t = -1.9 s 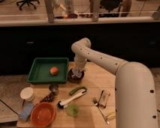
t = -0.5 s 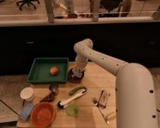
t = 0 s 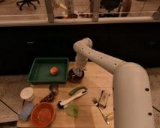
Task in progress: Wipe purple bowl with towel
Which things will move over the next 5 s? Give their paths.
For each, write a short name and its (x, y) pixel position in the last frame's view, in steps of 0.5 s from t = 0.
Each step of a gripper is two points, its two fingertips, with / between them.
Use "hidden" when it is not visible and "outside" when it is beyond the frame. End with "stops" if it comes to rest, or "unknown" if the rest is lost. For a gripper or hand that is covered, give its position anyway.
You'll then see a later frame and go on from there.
blue-grey towel: (77, 72) (75, 71) (71, 76) (78, 78) (79, 75) (76, 74) (76, 79) (80, 79) (79, 74) (75, 74) (77, 73)
dark purple bowl: (76, 75) (76, 75) (76, 75) (76, 75) (78, 76) (80, 77) (77, 77) stops
robot's right gripper: (80, 71)/(80, 71) (77, 70)/(77, 70) (74, 76)/(73, 75) (81, 78)/(80, 78) (83, 74)/(82, 74) (77, 73)/(76, 73) (77, 79)/(76, 78) (83, 78)/(83, 77) (81, 72)/(80, 72) (75, 74)/(74, 73) (80, 77)/(79, 76)

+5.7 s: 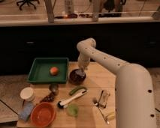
blue-grey towel: (80, 72) (75, 74) (78, 79) (78, 78) (77, 76) (78, 77) (82, 76) (81, 73) (75, 74) (75, 76) (75, 76)
robot's right gripper: (82, 72)/(81, 71) (76, 74)/(76, 74) (80, 78)/(80, 77) (85, 73)/(85, 73) (79, 72)/(79, 72) (79, 77)/(78, 76) (85, 75)/(84, 74) (82, 71)/(81, 71) (76, 73)/(75, 73) (76, 75)/(75, 75) (76, 75)/(75, 75)

